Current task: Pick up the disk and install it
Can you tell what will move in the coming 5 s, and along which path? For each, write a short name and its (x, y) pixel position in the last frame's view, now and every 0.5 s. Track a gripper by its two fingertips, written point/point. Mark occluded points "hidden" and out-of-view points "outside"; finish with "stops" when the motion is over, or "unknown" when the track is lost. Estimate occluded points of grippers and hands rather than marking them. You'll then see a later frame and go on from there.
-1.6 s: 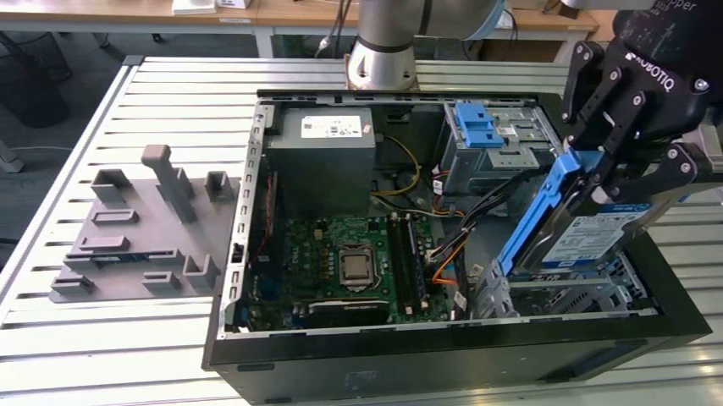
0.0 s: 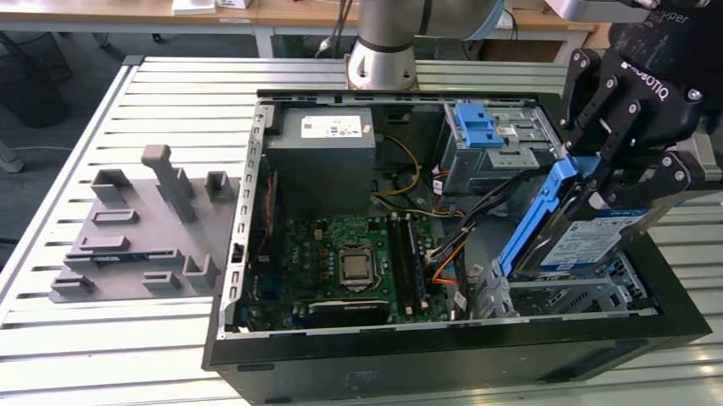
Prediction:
hard disk in blue caddy: (586, 223) (585, 225) (584, 227) (583, 230) (582, 231) (580, 234) (578, 238) (575, 242) (572, 246) (570, 250) (567, 254)
gripper: (563, 188)/(578, 213) (562, 190)/(576, 215) (561, 192)/(575, 218) (559, 195)/(573, 221) (558, 198)/(572, 223) (557, 201)/(570, 226) (556, 205)/(569, 230) (554, 209)/(567, 234) (551, 214)/(564, 239) (547, 220)/(559, 244) (544, 225)/(555, 250)

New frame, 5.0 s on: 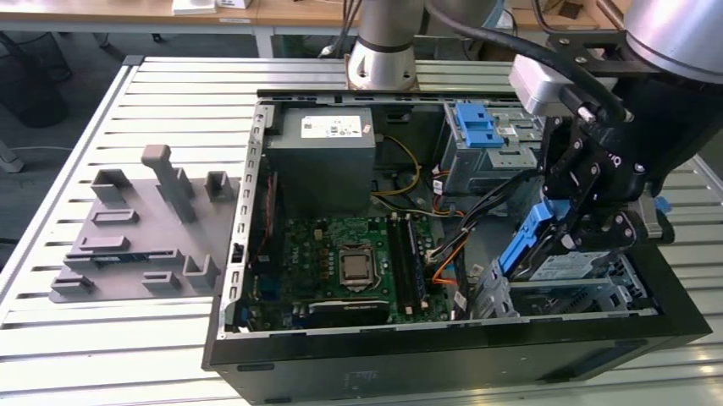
hard disk in blue caddy: (567, 254) (565, 257) (563, 260) (561, 263) (554, 275) (546, 286) (543, 292) stops
gripper: (544, 225)/(555, 250) (540, 230)/(551, 254) (537, 235)/(548, 259) (535, 237)/(546, 261) (535, 238)/(546, 261) (534, 234)/(547, 264) (533, 231)/(549, 267) (535, 238)/(545, 261) (539, 247)/(541, 252) stops

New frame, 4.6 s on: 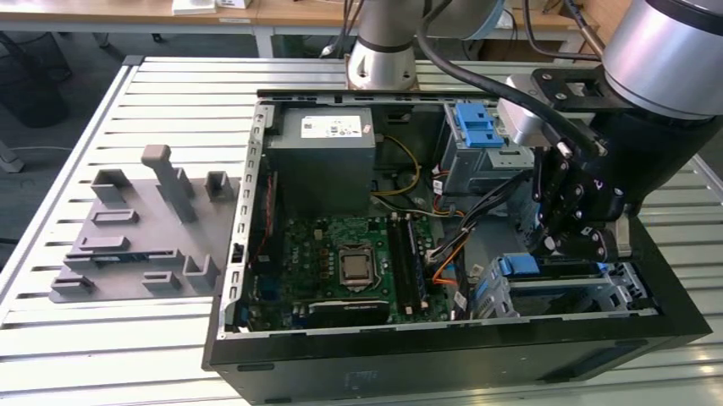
gripper: (540, 249)/(540, 250) (540, 249)/(540, 250) (540, 250)/(540, 250) (540, 250)/(540, 250) (542, 250)/(542, 250) (552, 249)/(552, 250) (555, 249)/(555, 249) (557, 247)/(557, 248) (562, 247)/(562, 247) (575, 246)/(575, 246) (580, 246)/(580, 246)

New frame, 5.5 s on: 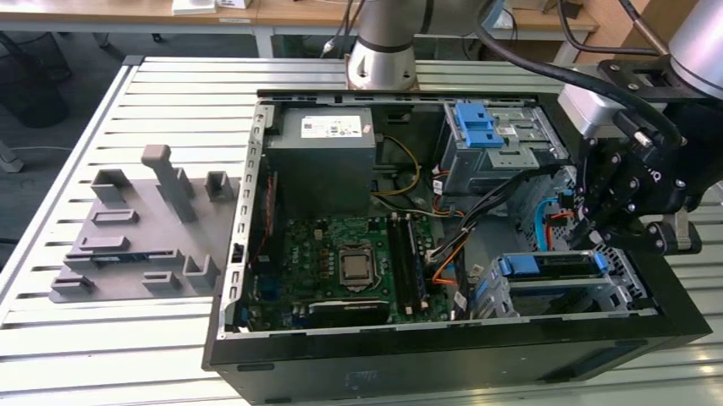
gripper: (581, 244)/(582, 244) (583, 241)/(583, 242) (588, 239)/(589, 240) (595, 235)/(595, 235) (594, 227)/(595, 227) (593, 221)/(593, 221) (592, 214)/(592, 214) (589, 209)/(590, 209) (589, 208)/(590, 209) (588, 206)/(591, 211) (586, 204)/(593, 215)

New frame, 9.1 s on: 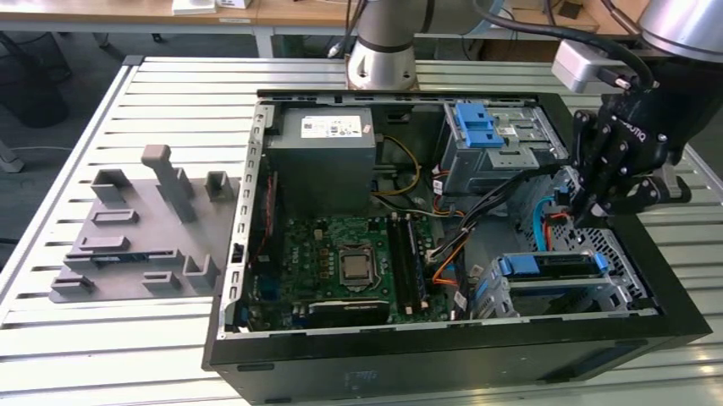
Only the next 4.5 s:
gripper: (580, 214)/(586, 224) (581, 217)/(586, 224) (580, 218)/(583, 223) (579, 223)/(582, 227) (576, 226)/(579, 231) (574, 232)/(577, 237) (574, 232)/(577, 237) (572, 232)/(575, 237) (567, 226)/(569, 231) (571, 237)/(573, 243)

